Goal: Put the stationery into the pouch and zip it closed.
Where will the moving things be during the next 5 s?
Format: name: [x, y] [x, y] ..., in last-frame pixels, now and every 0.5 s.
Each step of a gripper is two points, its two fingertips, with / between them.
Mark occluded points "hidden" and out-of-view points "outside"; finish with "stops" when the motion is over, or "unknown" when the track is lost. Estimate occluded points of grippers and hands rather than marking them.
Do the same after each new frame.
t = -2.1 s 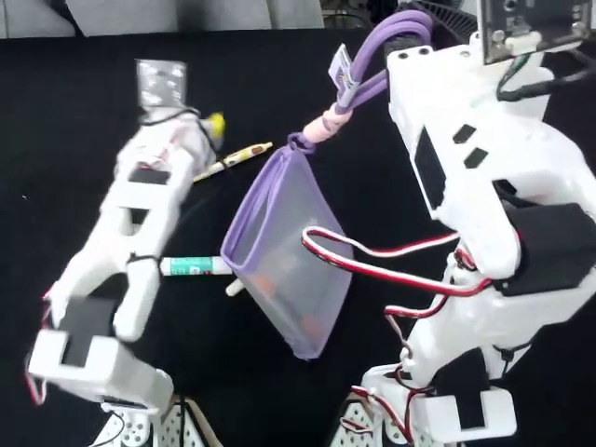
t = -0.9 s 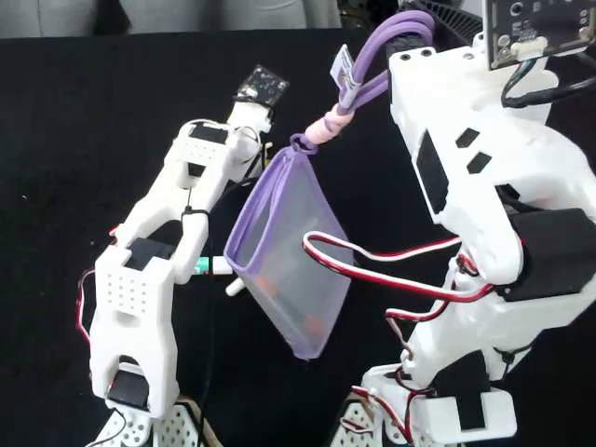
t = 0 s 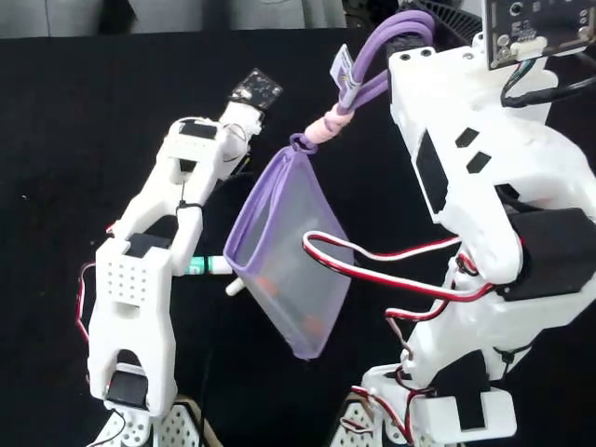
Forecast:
purple mesh pouch: [291, 250] [291, 250] [291, 250] [291, 250] [291, 250] [291, 250] [291, 250] [291, 250] [291, 250] [297, 250] [339, 265]
yellow pen: hidden hidden [155, 96] [163, 79] [108, 142] [160, 157] [212, 172] [257, 215] [285, 283] [292, 289] [320, 303]
left gripper: [226, 156]/[237, 166] [173, 104]/[184, 110] [138, 54]/[149, 54] [128, 6]/[143, 0] [80, 99]/[103, 91] [136, 121]/[158, 119] [193, 144]/[213, 146] [226, 165]/[253, 174] [207, 174]/[250, 185] [129, 149]/[173, 146] [209, 190]/[243, 197]
right gripper: [397, 20]/[408, 4] [397, 20]/[408, 4] [397, 20]/[408, 4] [397, 20]/[408, 4] [397, 20]/[408, 4] [397, 20]/[408, 4] [397, 20]/[408, 4] [397, 20]/[408, 4] [399, 20]/[410, 4] [427, 20]/[439, 4] [513, 28]/[529, 8]

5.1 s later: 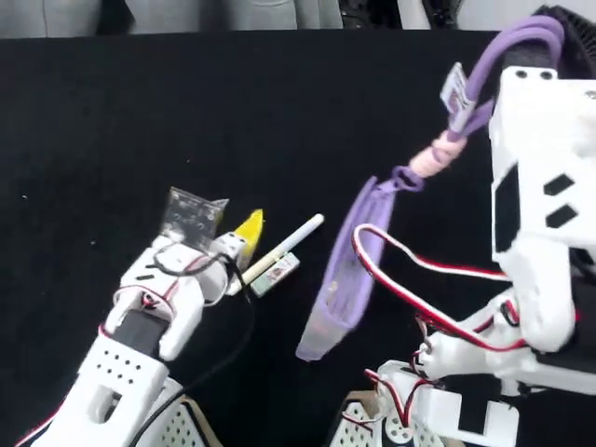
purple mesh pouch: [348, 268] [400, 292] [400, 292] [400, 292] [400, 292] [394, 290] [379, 290] [354, 281] [332, 269] [312, 263] [273, 251]
yellow pen: [326, 305] [363, 326] [363, 326] [363, 326] [363, 326] [359, 324] [351, 323] [340, 320] hidden hidden [268, 293]
white and cream pen: [276, 254] [276, 254] [276, 254] hidden hidden hidden [131, 146] [125, 158] [181, 186] [202, 198] [147, 189]
green and white glue stick: hidden hidden [196, 266] [196, 266] [196, 266] [194, 254] [193, 249] stops
orange pen: hidden [356, 345] [356, 345] [356, 345] [356, 345] [353, 344] [348, 342] hidden hidden hidden [264, 305]
left gripper: [228, 199]/[261, 210] [259, 205]/[291, 212] [296, 212]/[324, 227] [296, 223]/[319, 242] [298, 226]/[311, 237] [282, 198]/[295, 208] [176, 129]/[192, 131] [85, 126]/[105, 117] [132, 162]/[155, 155] [153, 172]/[178, 168] [89, 174]/[117, 164]
right gripper: [529, 30]/[546, 9] [529, 32]/[546, 11] [529, 32]/[546, 11] [529, 32]/[546, 11] [508, 33]/[525, 12] [485, 32]/[500, 11] [396, 25]/[409, 7] [301, 24]/[314, 10] [271, 23]/[285, 12] stops

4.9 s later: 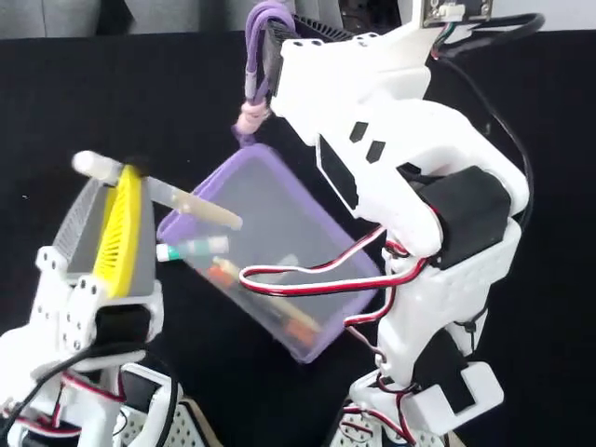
purple mesh pouch: [272, 251] [278, 248] [293, 247] [300, 250] [305, 255] [291, 250] [330, 266] [349, 287] [350, 295] [352, 302] [353, 305]
yellow pen: [266, 293] [275, 293] [282, 296] [284, 299] [293, 305] [284, 303] [304, 291] [315, 317] [312, 321] [309, 324] [308, 327]
white and cream pen: [157, 191] [104, 183] [133, 181] [237, 222] [277, 257] [284, 291] [314, 291] [324, 314] [320, 314] stops
orange pen: [262, 305] [271, 304] [277, 307] [284, 309] [293, 317] [281, 313] [296, 298] [304, 323] [299, 324] [294, 325] [294, 329]
left gripper: [101, 175]/[128, 166] [44, 171]/[72, 156] [79, 158]/[97, 146] [204, 177]/[226, 176] [255, 205]/[292, 218] [237, 189]/[277, 209] [76, 272]/[126, 291] [156, 190]/[186, 191] [195, 219]/[224, 227] [234, 249]/[262, 262] [255, 261]/[282, 278]
right gripper: [266, 20]/[281, 11] [277, 19]/[292, 11] [303, 33]/[321, 23] [303, 33]/[321, 23] [304, 32]/[323, 23] [302, 33]/[320, 23] [378, 20]/[399, 11] [490, 43]/[518, 35] [512, 54]/[539, 42] [535, 66]/[560, 49] [543, 71]/[567, 52]

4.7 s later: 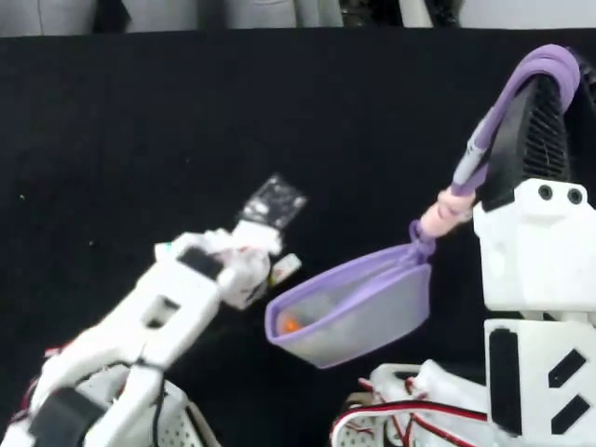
small pale green eraser: [276, 275] hidden hidden [274, 273] [272, 273] hidden [237, 136] [270, 181] [310, 238] [350, 294] [352, 299]
left gripper: [250, 261]/[277, 277] [259, 261]/[286, 279] [268, 261]/[296, 281] [266, 261]/[289, 277] [266, 265]/[284, 282] [269, 254]/[284, 268] [237, 163]/[260, 168] [261, 181]/[288, 192] [301, 232]/[330, 252] [341, 282]/[372, 312] [350, 277]/[379, 308]

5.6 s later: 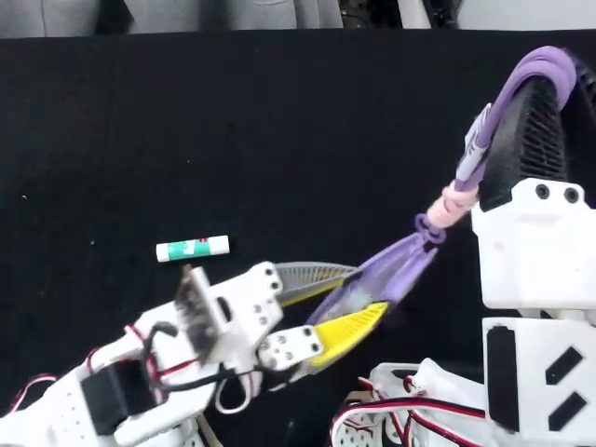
green and white glue stick: [193, 249] [193, 249] [193, 249] [193, 249] hidden hidden hidden hidden [220, 105] [286, 184] [337, 296]
small pale green eraser: [354, 304] hidden [352, 330] stops
left gripper: [361, 270]/[388, 304] [322, 228]/[356, 256] [193, 154]/[235, 159] [186, 237]/[214, 263] [188, 237]/[214, 267] [191, 235]/[212, 253] [191, 237]/[209, 253] [189, 218]/[206, 233] [210, 101]/[239, 106] [274, 168]/[310, 195] [330, 271]/[360, 315]

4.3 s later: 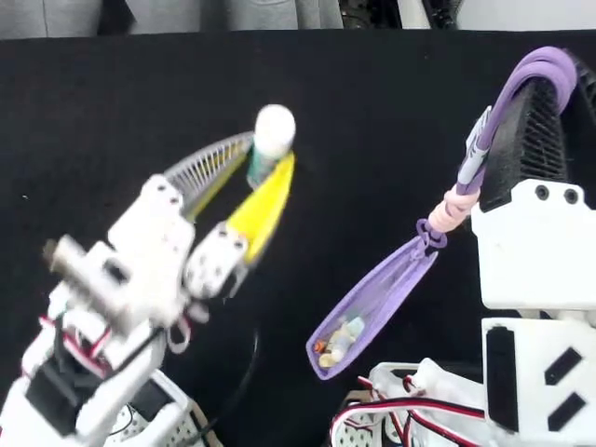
purple mesh pouch: [369, 307] [369, 307] [369, 306] [368, 305] [381, 307] [376, 314] [322, 266] [290, 249] [260, 253] [269, 246] [272, 265]
yellow pen: [328, 358] [328, 358] hidden hidden hidden [339, 364] hidden hidden [278, 309] [281, 304] [275, 326]
white and cream pen: [338, 349] [338, 349] hidden hidden hidden [348, 359] [306, 313] [291, 294] [277, 296] [279, 290] [275, 318]
green and white glue stick: [269, 147] [320, 259] [362, 305] [372, 312] hidden [346, 343] [306, 304] [289, 285] [277, 284] [277, 281] [277, 309]
small pale green eraser: [352, 330] [352, 330] [352, 330] hidden hidden hidden hidden hidden [261, 291] hidden hidden
orange pen: [320, 347] hidden [320, 347] hidden hidden hidden [289, 319] hidden [270, 315] hidden [263, 332]
left gripper: [255, 134]/[293, 155] [311, 237]/[344, 275] [358, 285]/[382, 322] [370, 294]/[390, 329] [395, 294]/[416, 332] [260, 205]/[300, 237] [101, 224]/[148, 235] [83, 204]/[128, 207] [37, 161]/[76, 151] [9, 156]/[45, 142] [0, 163]/[21, 142]
right gripper: [541, 73]/[565, 53] [541, 73]/[565, 53] [541, 73]/[565, 53] [541, 73]/[565, 53] [540, 73]/[564, 52] [538, 74]/[563, 53] [396, 10]/[418, 7] [261, 17]/[280, 11] [227, 61]/[242, 38] [217, 47]/[235, 22] [151, 0]/[170, 0]

